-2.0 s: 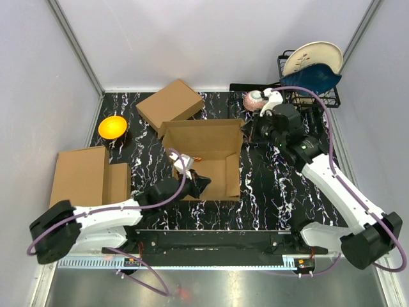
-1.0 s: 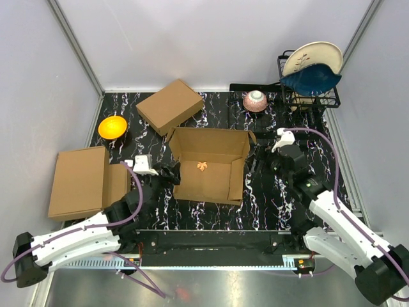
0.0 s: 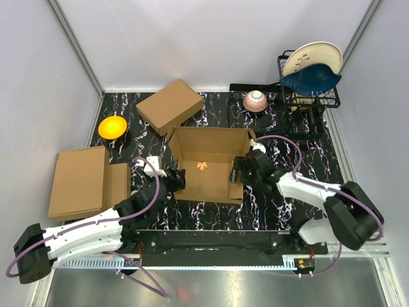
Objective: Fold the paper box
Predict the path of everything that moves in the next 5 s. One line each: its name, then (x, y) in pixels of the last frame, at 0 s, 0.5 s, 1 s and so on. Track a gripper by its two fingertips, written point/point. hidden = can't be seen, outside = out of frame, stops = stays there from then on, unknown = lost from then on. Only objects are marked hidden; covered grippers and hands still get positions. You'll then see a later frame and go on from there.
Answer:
open brown cardboard box: (209, 164) (210, 164) (210, 163) (210, 164) (207, 163) (204, 157) (204, 147) (207, 147) (208, 150) (210, 154) (211, 161)
small orange toy figure: (202, 166) (200, 166) (201, 165) (199, 165) (196, 165) (195, 159) (197, 152) (201, 153) (202, 156) (204, 159) (207, 163)
left gripper: (185, 170)/(185, 187) (180, 171)/(180, 189) (180, 174)/(181, 191) (182, 175)/(182, 192) (182, 176)/(183, 192) (182, 177)/(184, 193) (179, 174)/(183, 188) (177, 166)/(180, 181) (184, 161)/(187, 178) (185, 166)/(187, 178) (183, 173)/(186, 182)
right gripper: (238, 160)/(233, 182) (238, 169)/(243, 177) (236, 170)/(241, 178) (232, 171)/(241, 177) (229, 170)/(240, 176) (230, 166)/(240, 172) (231, 165)/(240, 169) (234, 167)/(242, 170) (235, 170)/(244, 173) (238, 171)/(247, 173) (242, 168)/(249, 170)

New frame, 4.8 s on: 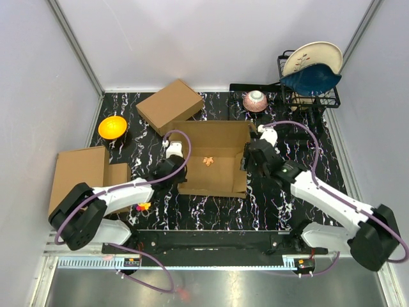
open brown cardboard box: (212, 158) (209, 164) (206, 161) (204, 157) (204, 156) (203, 153) (203, 152) (203, 152) (202, 154) stops
small orange toy figure: (208, 161) (204, 166) (202, 167) (200, 167) (200, 168) (200, 168) (199, 168) (199, 168) (198, 168) stops
left gripper: (184, 170)/(186, 180) (182, 177)/(185, 185) (181, 181)/(186, 186) (180, 184)/(186, 188) stops
right gripper: (242, 169)/(249, 171) (241, 167)/(249, 169) (234, 170)/(242, 172) (227, 172)/(236, 175) (224, 170)/(234, 173) (229, 170)/(238, 173) (232, 171)/(241, 173) (231, 171)/(240, 173) (228, 172)/(238, 175) (225, 175)/(234, 178) (224, 182)/(234, 184)

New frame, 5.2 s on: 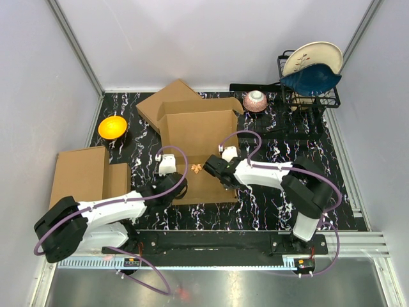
right gripper: (226, 187)/(235, 188) (224, 189)/(233, 191) (224, 192)/(234, 194) (228, 184)/(237, 186) (227, 177)/(237, 180) (225, 175)/(235, 177) (225, 175)/(234, 177) (228, 179)/(238, 181) (231, 187)/(240, 189) (231, 193)/(240, 194) (232, 198)/(240, 199)

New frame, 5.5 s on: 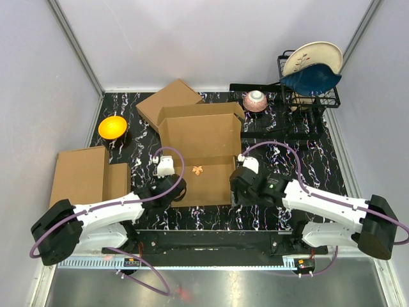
open brown cardboard box: (201, 155) (201, 154) (201, 154) (201, 154) (204, 151) (208, 147) (208, 146) (207, 146) (205, 146) (202, 147) (201, 147)
small orange toy figure: (197, 170) (196, 169) (197, 169) (197, 169) (199, 166) (201, 162) (200, 161) (200, 161) (199, 162) stops
left gripper: (178, 189)/(185, 192) (176, 189)/(182, 192) (176, 188)/(183, 191) (195, 185)/(192, 198) (214, 202)/(208, 214) (220, 220)/(218, 226) (221, 220)/(219, 224) (223, 210)/(221, 216) (227, 205)/(226, 211) (225, 201)/(226, 207) (224, 196)/(226, 203)
right gripper: (233, 203)/(241, 204) (228, 186)/(238, 187) (231, 182)/(241, 184) (231, 183)/(241, 185) (232, 183)/(241, 185) (233, 184)/(241, 186) (232, 183)/(240, 186) (230, 183)/(239, 186) (229, 184)/(237, 186) stops

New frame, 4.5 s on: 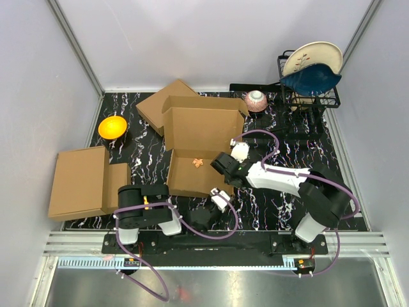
open brown cardboard box: (202, 146) (201, 147) (198, 148) (192, 151) (203, 144) (239, 144) (241, 146) (239, 149) (218, 155) stops
small orange toy figure: (198, 162) (197, 163) (194, 164) (189, 169) (197, 158) (229, 158) (232, 159) (229, 163) (208, 174) stops
left gripper: (225, 201)/(226, 207) (224, 196)/(226, 203) (222, 192)/(224, 200) (221, 192)/(222, 200) (212, 196)/(213, 203) (206, 195)/(206, 202) (207, 196)/(207, 203) (221, 203)/(220, 209) (235, 207)/(237, 211) (235, 207)/(238, 211) (242, 207)/(242, 213)
right gripper: (227, 184)/(235, 186) (227, 184)/(235, 186) (226, 184)/(234, 187) (224, 185)/(233, 187) (221, 190)/(229, 194) (225, 197)/(233, 200) (229, 195)/(238, 198) (241, 198)/(249, 201) stops

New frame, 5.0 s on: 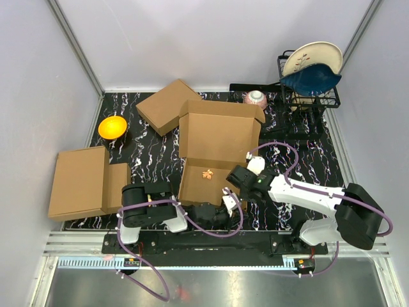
open brown cardboard box: (218, 155) (216, 154) (213, 152) (213, 150) (213, 150) (214, 150) (214, 150) (215, 149) (219, 148) stops
left gripper: (243, 207)/(243, 213) (241, 204)/(241, 210) (238, 203)/(239, 209) (228, 200)/(231, 205) (210, 179)/(216, 185) (199, 176)/(206, 179) (188, 173)/(196, 174) (186, 172)/(193, 172) (188, 173)/(197, 173) stops
right gripper: (241, 198)/(249, 201) (239, 197)/(247, 200) (236, 198)/(244, 201) (234, 195)/(243, 198) (239, 173)/(250, 175) (238, 175)/(248, 176) (236, 177)/(246, 178) (236, 178)/(247, 179) (238, 178)/(248, 178) (237, 173)/(248, 173) (240, 172)/(250, 171)

